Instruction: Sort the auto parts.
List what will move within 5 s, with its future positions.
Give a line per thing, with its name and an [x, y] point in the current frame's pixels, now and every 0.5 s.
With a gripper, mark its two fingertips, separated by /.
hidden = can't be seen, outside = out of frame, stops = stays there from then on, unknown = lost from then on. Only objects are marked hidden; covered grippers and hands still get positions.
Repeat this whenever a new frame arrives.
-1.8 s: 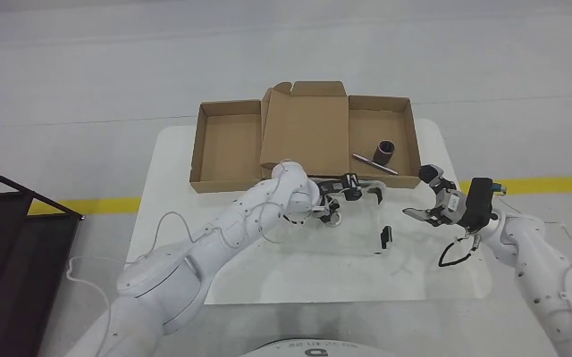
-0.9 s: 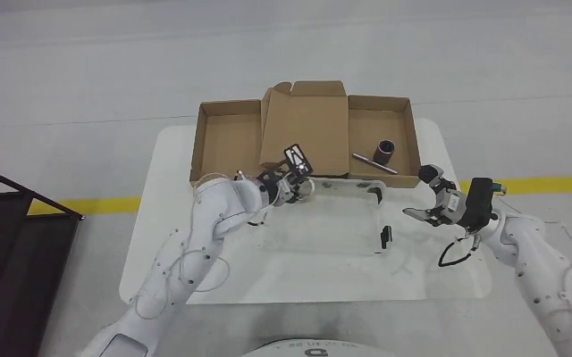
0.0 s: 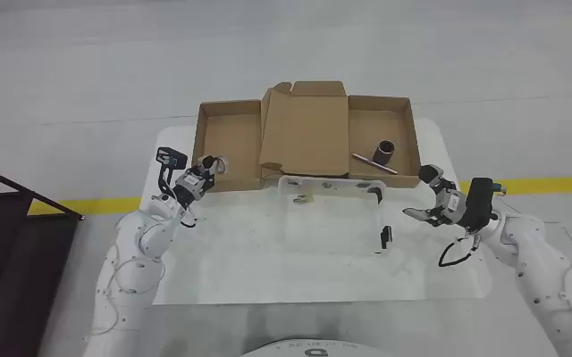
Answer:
white ring: [220, 165] [217, 163] [218, 152] [221, 151] stops
robot's left gripper: [216, 159]/[216, 159] [196, 145]/[216, 152] [194, 144]/[232, 167] [249, 152]/[284, 201] [291, 164]/[316, 212] [307, 178]/[325, 227] [310, 179]/[326, 230] [310, 179]/[326, 230] [306, 192]/[321, 236] [301, 200]/[311, 227] [296, 191]/[308, 218]

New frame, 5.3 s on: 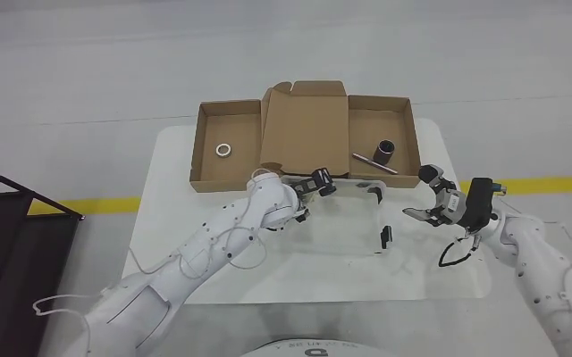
small brass-colored metal part: [303, 199] [306, 200] [313, 205] [313, 207] [314, 208] [317, 207] [320, 206] [311, 204] [293, 204] [291, 204] [249, 155]
robot's left gripper: [298, 192]/[308, 216] [303, 193]/[312, 215] [309, 199]/[316, 222] [305, 195]/[312, 216] [313, 197]/[317, 213] [318, 203]/[320, 217] [325, 203]/[326, 209] [317, 197]/[319, 204] [293, 201]/[296, 207] [293, 201]/[296, 207] [247, 144]/[252, 149]

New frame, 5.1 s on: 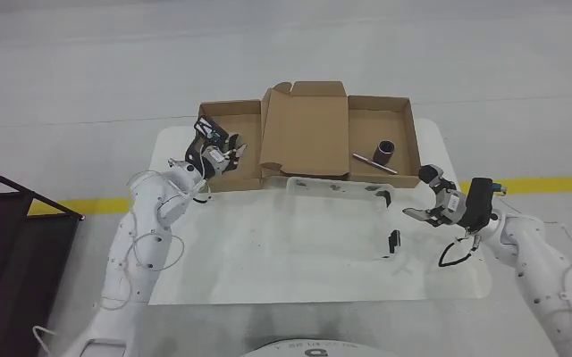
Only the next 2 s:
small brass-colored metal part: [239, 143] [249, 151] [256, 155] stops
robot's left gripper: [239, 138]/[244, 142] [244, 149]/[248, 153] [222, 120]/[256, 144] [181, 122]/[212, 139] [181, 122]/[212, 139]

